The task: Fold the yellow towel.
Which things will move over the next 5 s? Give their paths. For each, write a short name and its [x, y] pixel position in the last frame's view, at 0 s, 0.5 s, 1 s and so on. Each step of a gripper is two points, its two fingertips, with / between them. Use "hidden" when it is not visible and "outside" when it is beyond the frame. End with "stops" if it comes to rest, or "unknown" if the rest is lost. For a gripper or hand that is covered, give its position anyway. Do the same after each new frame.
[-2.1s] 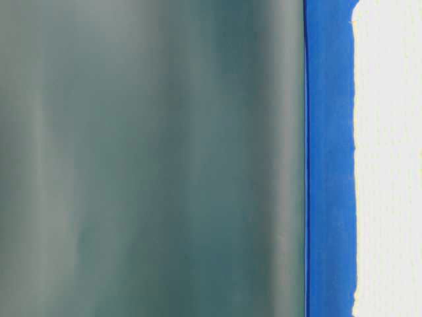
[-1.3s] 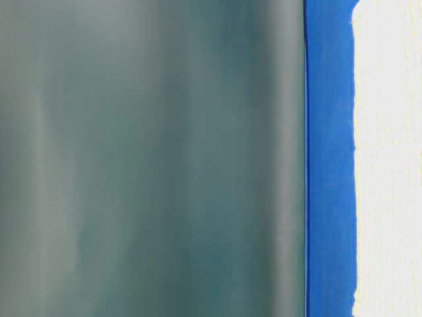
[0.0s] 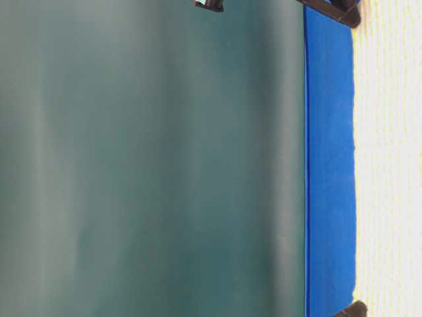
yellow checked towel: [396, 158] [394, 158] [397, 158] [400, 158] [404, 158] [415, 149] stops

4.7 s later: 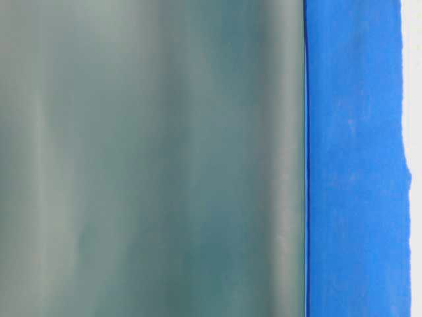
yellow checked towel: [417, 149] [417, 149] [409, 150] [374, 157] [357, 153] [362, 126] [360, 88] [351, 59] [358, 73] [380, 119] [384, 140]
left gripper: outside outside outside outside outside outside [326, 53]/[317, 49] [335, 0]/[327, 0] [369, 14]/[361, 14] [421, 91]/[421, 87] [421, 165]/[421, 154]
right gripper: outside outside outside outside [263, 12]/[268, 10] [244, 58]/[250, 54] [228, 98]/[235, 94] [232, 105]/[239, 101] [245, 110]/[251, 106] [264, 143]/[272, 139] [288, 160]/[296, 156]

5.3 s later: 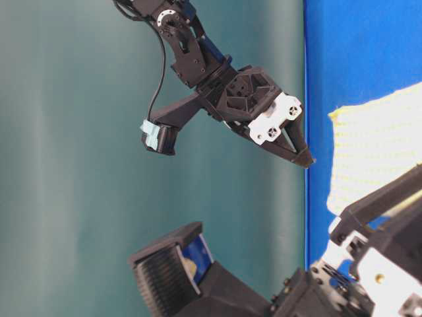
yellow checked towel: [389, 164] [389, 164] [389, 164] [389, 164] [389, 164] [389, 164] [387, 163] [383, 161] [377, 159] [366, 161] [378, 155]
left gripper: [421, 188]/[421, 162] [370, 200]/[367, 182] [318, 212]/[312, 202] [299, 213]/[292, 207] [320, 206]/[314, 201] [341, 200]/[336, 195] [343, 196]/[339, 192] [334, 195]/[330, 190] [325, 194]/[321, 190] [310, 201]/[303, 197] [350, 212]/[341, 207]
right gripper: [307, 167]/[314, 162] [284, 143]/[290, 138] [261, 119]/[267, 114] [267, 110]/[274, 104] [298, 120]/[304, 115] [329, 130]/[334, 125] [337, 131]/[341, 127] [330, 127]/[334, 122] [318, 123]/[323, 119] [306, 117]/[313, 112] [334, 103]/[342, 97]

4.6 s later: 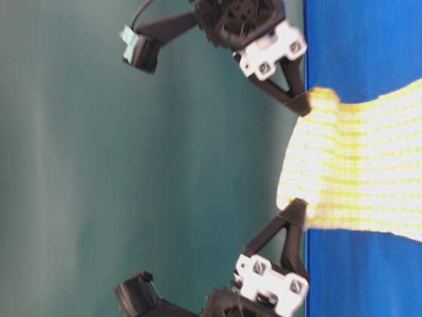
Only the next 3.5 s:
yellow checked towel: [364, 162] [381, 154] [398, 145] [410, 157] stops
left gripper: [307, 203]/[300, 199] [360, 214]/[351, 208] [414, 225]/[402, 218] [421, 236]/[421, 230] [421, 237]/[418, 231] [373, 263]/[363, 242] [287, 309]/[274, 262] outside
right gripper: [304, 116]/[311, 111] [341, 100]/[349, 94] [378, 85]/[388, 77] [414, 83]/[421, 77] [410, 80]/[421, 69] [353, 73]/[372, 56] [262, 72]/[284, 53] outside

